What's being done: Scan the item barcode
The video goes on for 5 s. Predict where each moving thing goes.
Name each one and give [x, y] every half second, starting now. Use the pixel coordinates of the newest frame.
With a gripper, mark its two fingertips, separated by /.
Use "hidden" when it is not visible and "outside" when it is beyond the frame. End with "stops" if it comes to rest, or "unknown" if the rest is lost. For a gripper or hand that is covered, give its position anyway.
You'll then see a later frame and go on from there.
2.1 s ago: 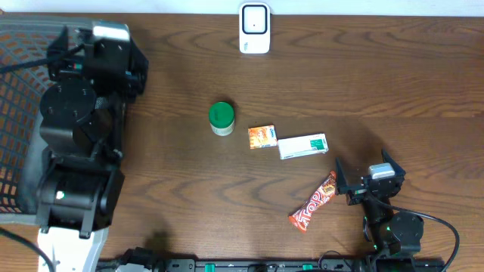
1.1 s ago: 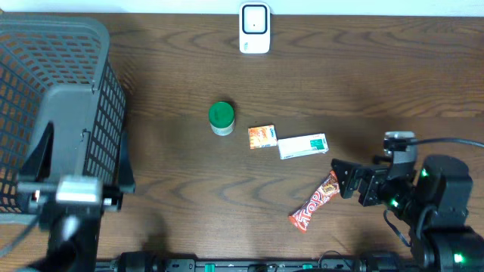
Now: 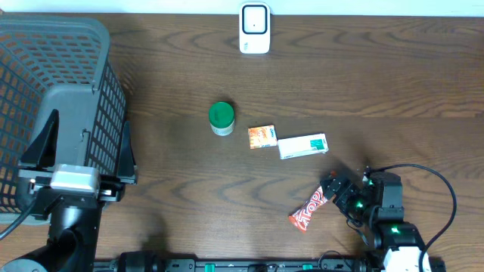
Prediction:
red candy bar: [313, 201] [313, 201] [312, 199] [331, 188] [349, 176] [323, 154] [286, 129] [265, 145] [256, 161] stops
robot's right gripper: [325, 181]/[342, 199] [323, 177]/[338, 194] [323, 183]/[323, 183] [327, 184]/[327, 184] [364, 146]/[364, 146] [328, 94]/[328, 94] [275, 112]/[275, 112] [232, 148]/[253, 126] [203, 190]/[230, 163] [251, 155]/[253, 154] [246, 163]/[246, 163]

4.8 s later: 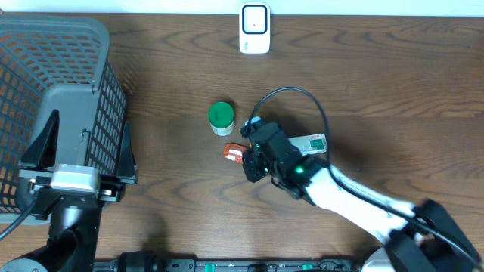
red candy bar: [256, 159] [259, 157] [259, 157] [255, 160] [250, 163] [250, 164] [244, 164] [237, 165] [237, 165] [237, 165] [241, 163]
robot's right gripper: [243, 155]/[243, 155] [245, 166]/[245, 166] [260, 151]/[260, 151] [269, 163]/[269, 163] [268, 156]/[268, 156] [263, 173]/[263, 173] [255, 171]/[255, 171] [242, 182]/[242, 182] [241, 173]/[244, 172] [230, 167]/[230, 167] [234, 171]/[234, 171]

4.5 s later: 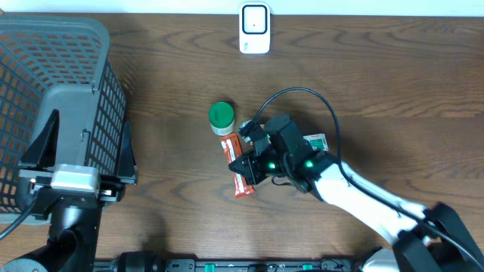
red candy bar: [237, 165] [241, 163] [245, 160] [249, 159] [249, 159] [250, 160] [258, 166] [271, 172] [270, 173] [268, 175] [265, 177]
robot's right gripper: [230, 167]/[230, 167] [234, 171]/[234, 171] [232, 175]/[232, 175] [231, 183]/[231, 183] [231, 165]/[231, 165] [249, 163]/[249, 163] [247, 172]/[247, 172] [245, 167]/[266, 158] [262, 172]/[286, 161] [262, 186]/[281, 181] [256, 176]/[282, 171]

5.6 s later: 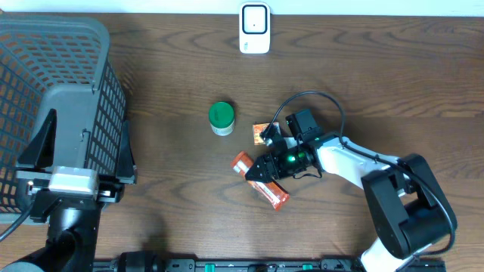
red candy bar: [259, 181] [254, 192] [254, 192] [253, 195] [243, 203] [241, 204] [241, 204] [239, 206] [234, 211] [229, 224] [232, 237]
small orange box: [266, 134] [266, 134] [265, 134] [262, 134] [260, 134] [258, 130] stops
white and green box: [305, 147] [305, 147] [303, 149] [294, 154] [273, 164] [267, 156] stops
robot's left gripper: [57, 111]/[126, 123] [57, 112]/[126, 123] [57, 111]/[126, 123] [57, 112]/[126, 123] [57, 112]/[126, 123] [57, 111]/[126, 123] [55, 113]/[125, 124] [36, 170]/[116, 175] [35, 174]/[116, 178] stops
robot's right gripper: [248, 178]/[263, 175] [251, 188]/[262, 186] [274, 179]/[279, 181] [279, 195]/[281, 195] [259, 209]/[263, 209] [250, 164]/[271, 166] [256, 176]/[281, 168] [242, 192]/[266, 182] [225, 204]/[244, 198] [237, 217]/[237, 217] [245, 202]/[245, 202]

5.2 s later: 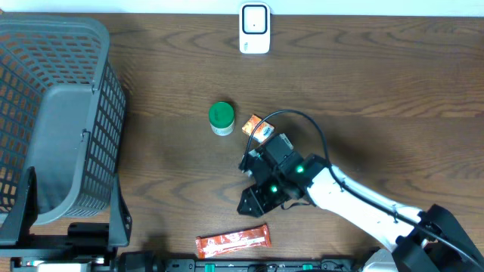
red candy bar: [233, 242] [233, 242] [232, 243] [239, 226] [248, 207] [250, 206] [250, 206] [250, 206] [247, 204] [248, 170] [263, 152]
robot's left gripper: [35, 174]/[116, 178] [36, 174]/[116, 178] [36, 174]/[116, 178] [36, 174]/[116, 178] [38, 173]/[117, 177] [39, 172]/[118, 176] [41, 171]/[119, 176] [41, 171]/[119, 176] [44, 170]/[121, 175] [57, 164]/[128, 172] [71, 163]/[135, 172]
robot's right gripper: [240, 211]/[251, 205] [239, 235]/[239, 235] [232, 246]/[232, 246] [231, 250]/[231, 250] [223, 206]/[226, 205] [228, 184]/[252, 179] [244, 188]/[270, 182] [236, 202]/[257, 196] [247, 198]/[247, 198] [251, 163]/[251, 163] [268, 143]/[268, 143]

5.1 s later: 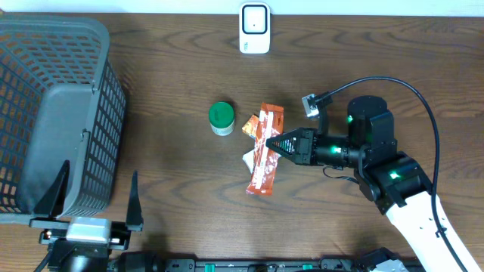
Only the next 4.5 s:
red candy bar: [265, 148] [268, 122] [275, 44] hidden [238, 14] [238, 23] [270, 9] hidden hidden hidden
robot's left gripper: [72, 163]/[136, 172] [75, 163]/[137, 173] [82, 163]/[141, 174] [94, 157]/[147, 169] [94, 157]/[148, 169] [89, 157]/[143, 168] [76, 173]/[134, 179] [74, 177]/[133, 182] [73, 177]/[133, 182] [79, 177]/[136, 183]
robot's right gripper: [268, 143]/[268, 143] [270, 117]/[270, 117] [274, 32]/[274, 32] outside [235, 14]/[235, 14] [235, 22]/[235, 22] outside [384, 51]/[384, 51] [465, 150]/[477, 153] [431, 66]/[467, 84]

